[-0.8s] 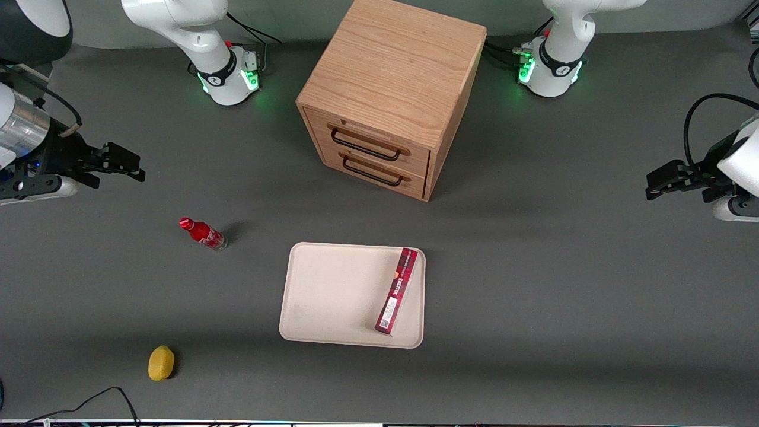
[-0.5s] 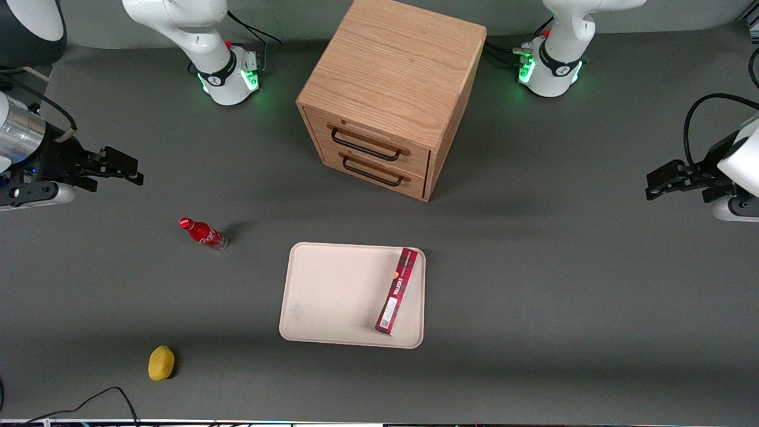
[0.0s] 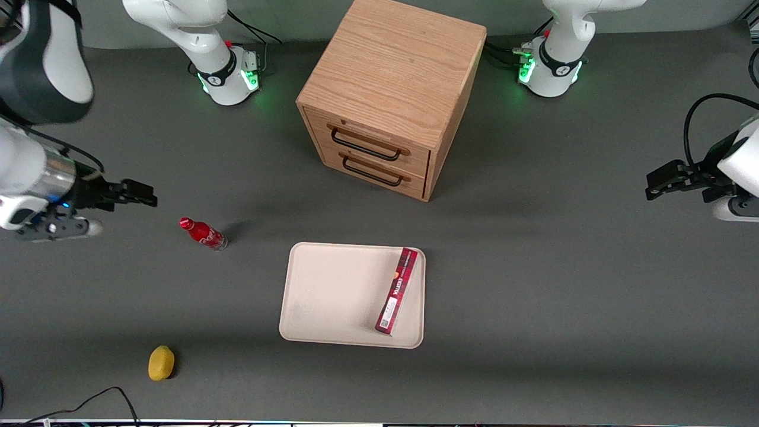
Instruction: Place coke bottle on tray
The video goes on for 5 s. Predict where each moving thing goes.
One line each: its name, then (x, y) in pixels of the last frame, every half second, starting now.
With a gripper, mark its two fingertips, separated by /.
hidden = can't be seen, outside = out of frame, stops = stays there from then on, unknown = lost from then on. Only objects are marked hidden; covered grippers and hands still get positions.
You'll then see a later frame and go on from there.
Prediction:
red coke bottle: (205, 235) (205, 235) (205, 235) (205, 235) (204, 234) (178, 216) (170, 211) (270, 290) (285, 316) stops
gripper: (116, 207)/(155, 203) (156, 222)/(192, 217) (160, 221)/(194, 215) (176, 225)/(195, 222) (182, 223)/(193, 222) (115, 181)/(130, 179) (136, 203)/(151, 200) (256, 286)/(269, 285) (269, 308)/(281, 308) (268, 308)/(281, 309) (267, 306)/(290, 308)

